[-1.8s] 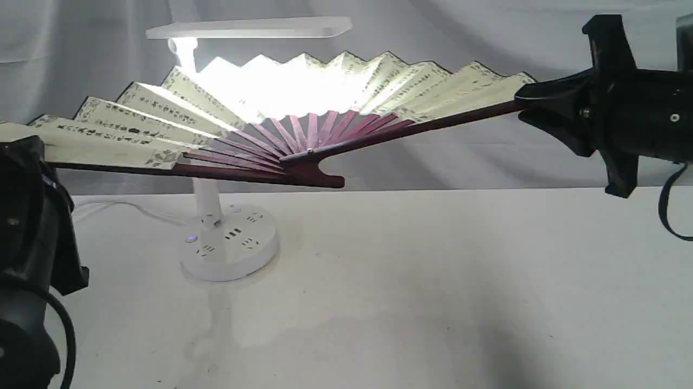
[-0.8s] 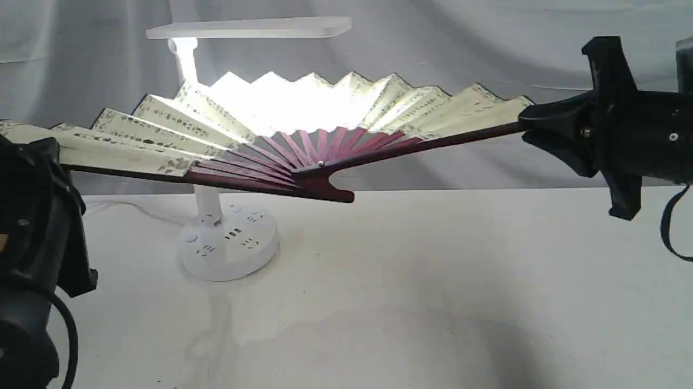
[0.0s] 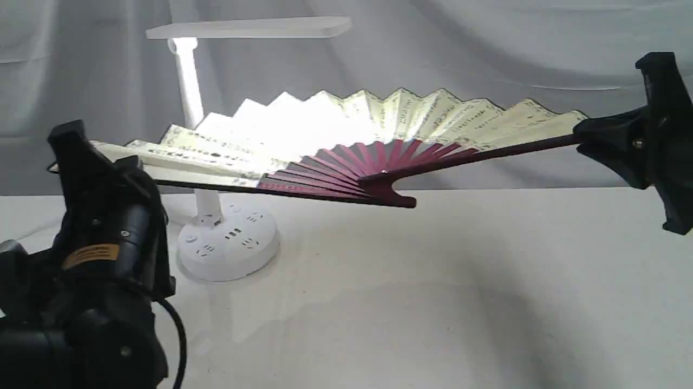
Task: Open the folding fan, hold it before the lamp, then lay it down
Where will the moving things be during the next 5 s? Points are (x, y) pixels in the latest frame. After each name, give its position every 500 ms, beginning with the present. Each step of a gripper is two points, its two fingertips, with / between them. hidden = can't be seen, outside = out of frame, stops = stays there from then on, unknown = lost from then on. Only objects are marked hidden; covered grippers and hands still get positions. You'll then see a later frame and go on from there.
paper folding fan with dark red ribs: (327, 148) (370, 159) (413, 184) (448, 220) (464, 253) (467, 284) (472, 294) (477, 299) (483, 301) (489, 301) (494, 301)
robot's left gripper: (136, 166)/(134, 162) (184, 174)/(182, 171) (237, 194)/(236, 191) (289, 221)/(288, 218) (297, 255)/(296, 252) (305, 284)/(304, 280) (309, 288)/(306, 278) (327, 311)/(320, 276) (318, 335)/(309, 276) (297, 331)/(283, 273) (297, 320)/(283, 264)
robot's right gripper: (575, 128)/(578, 142) (607, 149)/(609, 162) (640, 177)/(641, 190) (675, 216)/(677, 227) (665, 258)/(668, 270) (658, 295)/(661, 306) (662, 292)/(664, 300) (665, 292)/(667, 298) (669, 295)/(671, 302) (684, 279)/(686, 286) (687, 271)/outside

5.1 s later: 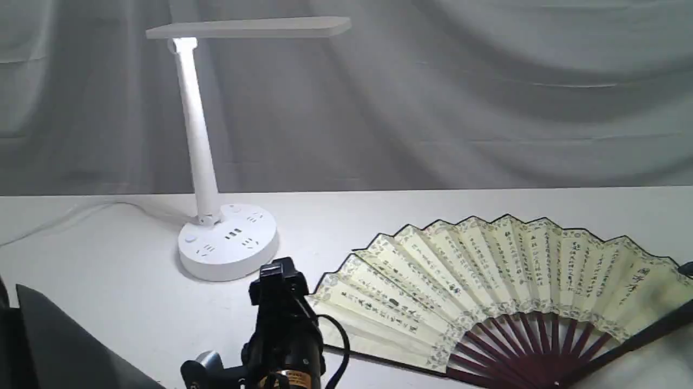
robot's left gripper: (297, 318)/(283, 263) (316, 314)/(305, 260) (364, 265)/(365, 223) (359, 289)/(388, 254) (315, 300)/(323, 299) (207, 311)/(207, 312) (93, 356)/(93, 356) (52, 386)/(52, 386) (53, 371)/(54, 371) (29, 308)/(29, 308) outside
robot's right gripper: (685, 269)/outside outside (661, 266)/(690, 306) (584, 294)/(614, 320) (538, 290)/(563, 299) (589, 299)/(617, 303) (622, 345)/(641, 347) outside outside outside outside

